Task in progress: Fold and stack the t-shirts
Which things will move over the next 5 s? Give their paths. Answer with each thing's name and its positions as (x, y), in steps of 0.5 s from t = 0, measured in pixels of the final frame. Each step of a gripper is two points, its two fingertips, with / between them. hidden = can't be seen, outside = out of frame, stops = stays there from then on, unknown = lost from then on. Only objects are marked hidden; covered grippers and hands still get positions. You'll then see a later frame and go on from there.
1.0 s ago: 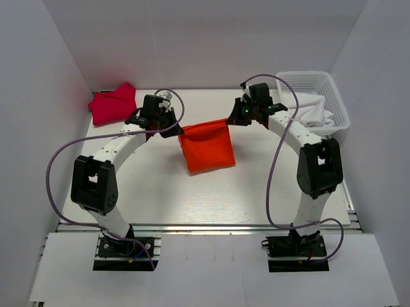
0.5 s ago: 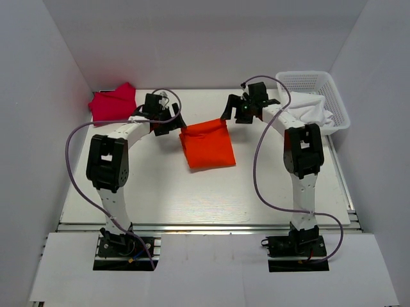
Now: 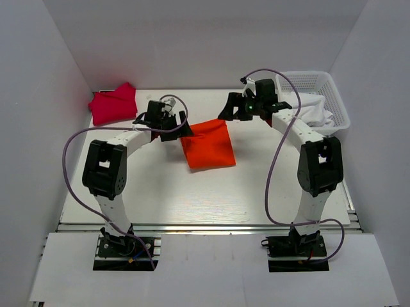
orange t-shirt: (208, 145) (208, 144) (207, 143) (207, 142) (207, 142) (208, 138) (195, 125) (164, 111) (143, 107) (122, 104) (112, 101)
robot's left gripper: (177, 138)/(193, 134) (186, 121)/(200, 120) (188, 133)/(200, 129) (177, 113)/(192, 111) (179, 149)/(194, 144) (193, 146)/(197, 146) (184, 114)/(184, 114) (148, 91)/(148, 91) (113, 78)/(113, 78) (103, 94)/(104, 95) (83, 88)/(103, 88)
robot's right gripper: (218, 117)/(231, 117) (208, 119)/(219, 121) (207, 121)/(218, 126) (215, 108)/(228, 109) (234, 136)/(250, 138) (239, 134)/(255, 136) (246, 133)/(263, 134) (247, 133)/(264, 135) (240, 128)/(257, 129) (236, 123)/(253, 124) (233, 122)/(249, 123)

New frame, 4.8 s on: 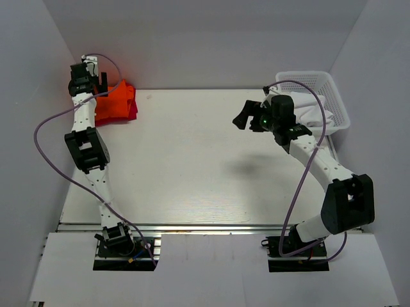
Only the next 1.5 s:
robot's left gripper: (83, 90)/(103, 91) (100, 94)/(119, 93) (158, 135)/(177, 136) (162, 155)/(181, 155)
robot's right gripper: (234, 121)/(250, 122) (233, 124)/(249, 125) (240, 154)/(256, 155) (241, 166)/(256, 165)

